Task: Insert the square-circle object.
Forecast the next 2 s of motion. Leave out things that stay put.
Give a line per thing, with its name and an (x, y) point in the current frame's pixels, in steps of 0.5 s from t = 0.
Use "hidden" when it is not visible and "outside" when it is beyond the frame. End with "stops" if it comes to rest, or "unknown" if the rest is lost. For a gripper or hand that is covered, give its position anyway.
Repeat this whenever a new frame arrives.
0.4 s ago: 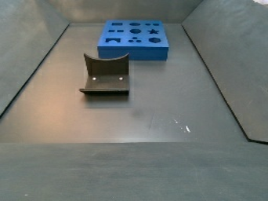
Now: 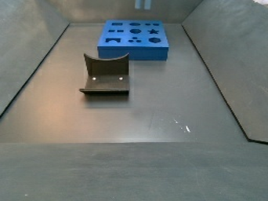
light blue two-pronged peg: (143, 2) (147, 6) (152, 7) (155, 9) (155, 10)

